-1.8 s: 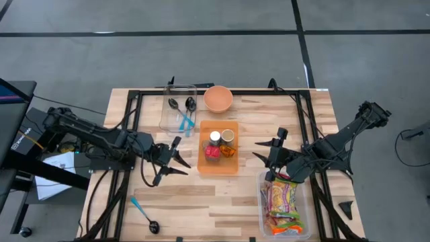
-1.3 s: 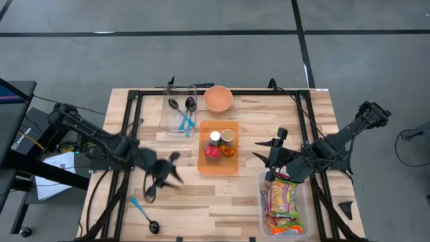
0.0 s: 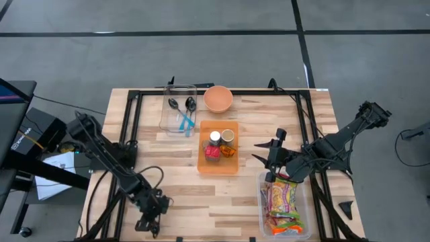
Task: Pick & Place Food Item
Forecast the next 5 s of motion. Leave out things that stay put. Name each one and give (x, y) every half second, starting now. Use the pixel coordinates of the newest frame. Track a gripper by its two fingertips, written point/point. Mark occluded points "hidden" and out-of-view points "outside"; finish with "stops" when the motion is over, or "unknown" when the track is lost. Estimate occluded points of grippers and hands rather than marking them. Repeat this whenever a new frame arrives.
black spoon with blue handle: (145, 215) (145, 215) (145, 215) (145, 215) (145, 216) (154, 209) (166, 200) (171, 177) stops
robot's left gripper: (155, 219)/(153, 223) (161, 221)/(157, 227) (160, 225)/(156, 230) (160, 226)/(155, 231) (159, 229)/(156, 232) (161, 222)/(161, 222) (184, 199)/(184, 199) (183, 166)/(183, 166) (183, 161)/(183, 163) (182, 160)/(184, 169) (176, 169)/(177, 175)

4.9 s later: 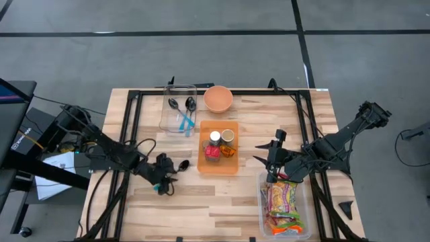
black spoon with blue handle: (172, 175) (172, 175) (171, 174) (173, 173) (175, 170) (177, 156) (178, 134) (183, 102) (185, 97) (184, 104) (182, 108)
robot's left gripper: (177, 173)/(177, 180) (174, 169)/(176, 174) (174, 167)/(176, 172) (174, 168)/(174, 168) (179, 166)/(179, 166) (180, 151)/(180, 151) (184, 129)/(184, 129) (186, 90)/(186, 90) (193, 94)/(193, 94) (188, 100)/(188, 100) (186, 104)/(186, 104)

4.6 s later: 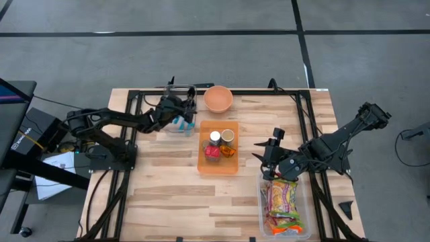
robot's left gripper: (187, 101)/(187, 101) (185, 104)/(186, 104) (183, 107)/(184, 107) (183, 107)/(183, 107) (183, 107)/(184, 107) (183, 105)/(185, 106) (190, 95)/(191, 96) (183, 125)/(183, 125) (177, 137)/(177, 137) (173, 139)/(173, 139) (172, 142)/(172, 142)

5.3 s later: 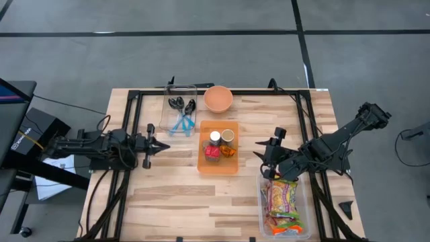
robot's right gripper: (253, 151)/(256, 144) (249, 143)/(252, 135) (218, 145)/(218, 137) (220, 134)/(218, 127) (232, 128)/(231, 120) (268, 136)/(268, 129) (271, 134)/(272, 127) (269, 137)/(270, 131) (269, 147)/(268, 140) stops

